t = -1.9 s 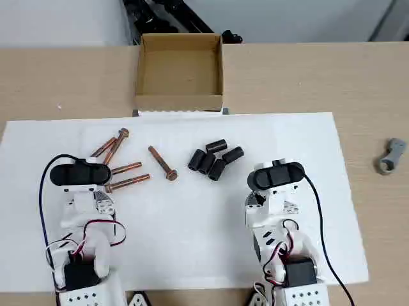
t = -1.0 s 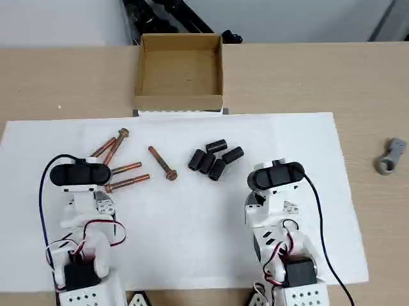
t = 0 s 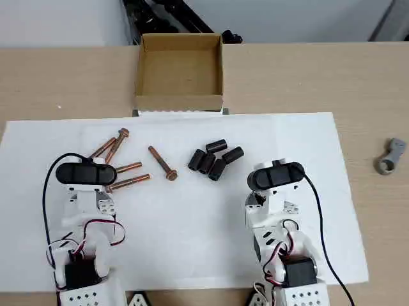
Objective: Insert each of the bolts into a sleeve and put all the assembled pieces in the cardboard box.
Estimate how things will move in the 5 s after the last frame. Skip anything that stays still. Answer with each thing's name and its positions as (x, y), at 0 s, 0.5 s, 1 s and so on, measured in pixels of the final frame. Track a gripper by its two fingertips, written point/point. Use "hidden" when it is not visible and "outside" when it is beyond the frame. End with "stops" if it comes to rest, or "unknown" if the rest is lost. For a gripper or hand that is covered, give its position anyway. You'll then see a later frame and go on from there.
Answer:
copper flange bolt: (116, 146) (116, 146) (116, 146) (116, 146) (116, 146) hidden hidden hidden (99, 142) (72, 150) (61, 164)
left gripper: (91, 172)/(98, 173) (94, 157)/(101, 158) (96, 142)/(105, 144) (102, 137)/(115, 141) (107, 139)/(125, 144) (109, 141)/(125, 144) (111, 141)/(121, 145) (109, 141)/(117, 144) (95, 139)/(103, 142) (68, 147)/(76, 148) (56, 160)/(65, 161)
right gripper: (258, 177)/(265, 175) (257, 176)/(264, 174) (256, 174)/(264, 173) (254, 176)/(264, 173) (252, 177)/(263, 175) (252, 178)/(263, 175) (252, 179)/(263, 176) (252, 179)/(263, 177) (250, 176)/(261, 174) (238, 162)/(252, 160) (237, 147)/(253, 153)

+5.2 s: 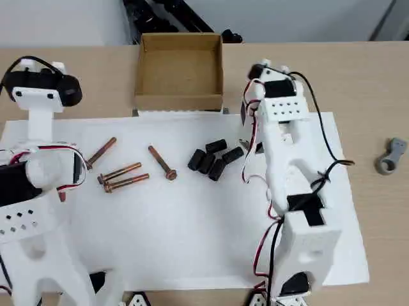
copper flange bolt: (61, 172) (64, 178) (64, 178) (64, 178) (64, 178) (64, 178) (64, 178) (65, 180) (66, 182) (66, 182) (65, 178)
black sleeve: (233, 155) (233, 155) (233, 155) (233, 155) (233, 155) (233, 155) (233, 155) (233, 155) (233, 155) (232, 156) (238, 141)
left gripper: (56, 167)/(65, 167) (59, 173)/(68, 172) (59, 173)/(68, 172) (59, 173)/(68, 172) (59, 173)/(68, 172) (59, 173)/(68, 172) (59, 173)/(68, 172) (61, 175)/(70, 174) (62, 176)/(71, 175) (62, 176)/(71, 175) (60, 172)/(69, 171)
right gripper: (240, 141)/(257, 152) (214, 141)/(235, 157) (214, 145)/(235, 162) (213, 144)/(235, 162) (213, 144)/(235, 163) (213, 139)/(235, 157) (212, 135)/(235, 154) (212, 140)/(236, 162) (214, 143)/(236, 164) (220, 149)/(238, 160) (230, 140)/(247, 143)

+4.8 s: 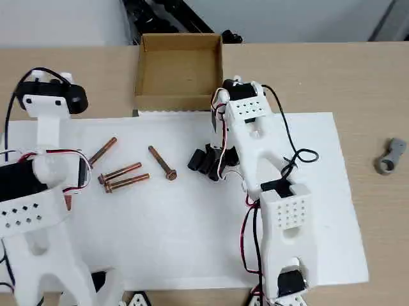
copper flange bolt: (66, 182) (62, 173) (59, 165) (74, 141) (136, 99) (183, 117) (209, 128) (208, 140) (212, 152) hidden (211, 91)
black sleeve: (231, 156) (249, 118) (263, 114) (244, 147) (210, 160) (212, 164) (212, 166) hidden hidden hidden (212, 94)
left gripper: (62, 176)/(71, 175) (56, 166)/(66, 165) (51, 157)/(62, 156) (66, 132)/(77, 131) (129, 85)/(142, 87) (177, 104)/(190, 107) (204, 115)/(217, 119) (203, 127)/(216, 131) (208, 142)/(220, 148) (193, 146)/(221, 155) (137, 141)/(159, 146)
right gripper: (224, 152)/(239, 157) (240, 121)/(258, 121) (253, 120)/(273, 116) (234, 152)/(253, 146) (202, 165)/(218, 157) (205, 170)/(219, 160) (205, 172)/(219, 162) (206, 173)/(220, 163) (206, 172)/(220, 162) (206, 172)/(220, 161) (204, 126)/(219, 118)

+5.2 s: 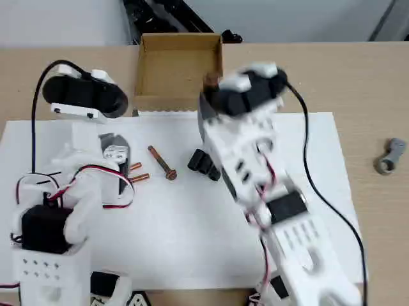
copper flange bolt: (211, 91) (202, 78) stops
copper flange bolt: hidden (100, 154) (100, 154) (100, 154) (100, 154) (100, 154) (99, 155) (98, 158) (105, 171) (117, 193) (126, 219)
black sleeve: (212, 94) (202, 73) stops
left gripper: (104, 136)/(118, 138) (82, 155)/(93, 155) (78, 160)/(95, 158) (71, 166)/(101, 159) (75, 158)/(103, 155) (82, 153)/(105, 160) (86, 154)/(101, 165) (89, 155)/(95, 166) (96, 167)/(97, 176) (106, 181)/(105, 193) (111, 178)/(113, 199)
right gripper: (203, 96)/(219, 90) (195, 75)/(209, 71) (197, 77)/(214, 73) (203, 77)/(224, 74) (216, 89)/(239, 86) (225, 102)/(248, 99) (227, 107)/(250, 105) (228, 112)/(251, 110) (230, 117)/(253, 115) (233, 121)/(254, 120) (233, 121)/(255, 121)

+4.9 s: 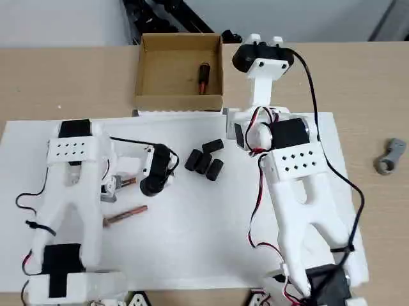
copper flange bolt: (124, 215) (132, 232) stops
copper flange bolt: hidden (159, 164) (159, 164) (159, 164) (159, 164) (154, 161) (144, 154) (129, 161) (127, 156) (150, 153) (152, 153)
left gripper: (113, 179)/(111, 200) (104, 175)/(118, 193) (123, 169)/(140, 173) (142, 163)/(162, 153) (148, 166)/(165, 157) (149, 161)/(159, 158) (140, 152)/(147, 156) (124, 157)/(124, 166) (123, 151)/(122, 160) (125, 141)/(125, 166) (129, 141)/(150, 148)

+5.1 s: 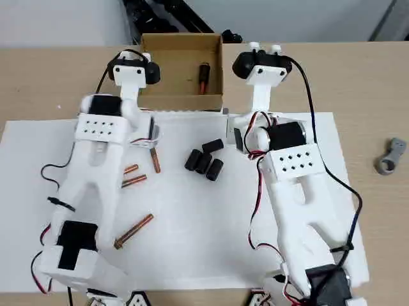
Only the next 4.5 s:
copper flange bolt: (153, 153) (153, 153) (155, 148) (141, 148) (128, 148) (99, 163) (72, 176) (65, 178) stops
black sleeve: (193, 160) (193, 160) (192, 156) (191, 155) (190, 155) (189, 155) (189, 155) (189, 155) (186, 154) (185, 155)
left gripper: (130, 142)/(155, 144) (144, 152)/(164, 151) (148, 149)/(162, 147) (135, 146)/(147, 145) (123, 144)/(132, 143) (95, 159)/(104, 158) (67, 173)/(77, 172) (60, 175)/(69, 173) stops
right gripper: (233, 128)/(255, 128) (233, 128)/(255, 128) (233, 128)/(255, 128) (225, 134)/(246, 138) (217, 141)/(237, 147) (207, 147)/(226, 155) (200, 152)/(219, 161) (195, 152)/(213, 161) (190, 153)/(209, 162) (189, 158)/(207, 166)

